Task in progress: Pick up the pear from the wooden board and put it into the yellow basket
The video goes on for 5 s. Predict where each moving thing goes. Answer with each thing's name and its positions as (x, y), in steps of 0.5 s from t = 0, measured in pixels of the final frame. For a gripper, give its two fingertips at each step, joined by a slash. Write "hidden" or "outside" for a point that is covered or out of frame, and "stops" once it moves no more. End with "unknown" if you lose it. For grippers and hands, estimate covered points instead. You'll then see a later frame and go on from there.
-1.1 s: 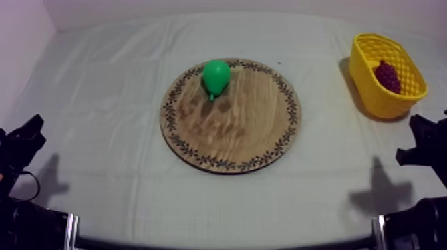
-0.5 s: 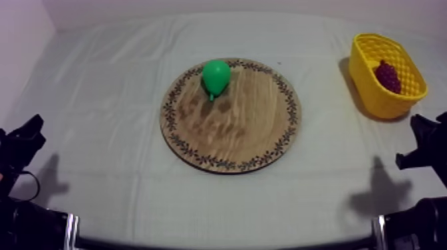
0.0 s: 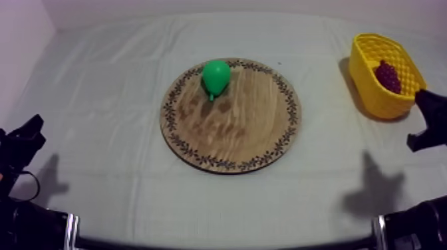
green pear: (217, 78) (217, 78) (217, 78) (217, 78) (217, 78) (217, 78) (217, 78) (217, 78) (216, 78) (221, 64) (268, 32)
robot's right gripper: (421, 96)/(422, 95) (394, 18)/(394, 17) outside outside (222, 33)/(222, 33) (211, 44)/(231, 38) (200, 55)/(244, 41) (200, 73)/(241, 59) (202, 84)/(240, 70) (205, 76)/(230, 66) (245, 18)/(272, 11)

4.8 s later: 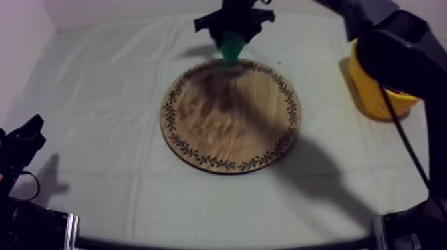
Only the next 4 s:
green pear: (232, 43) (321, 16) (387, 23) (402, 63) (392, 73) (382, 84) stops
robot's right gripper: (220, 45)/(246, 37) outside (390, 13)/(413, 10) (389, 72)/(411, 67) (383, 63)/(417, 58) (398, 71)/(435, 66) (402, 123)/(421, 117) (407, 123)/(408, 122) (402, 122)/(403, 122)

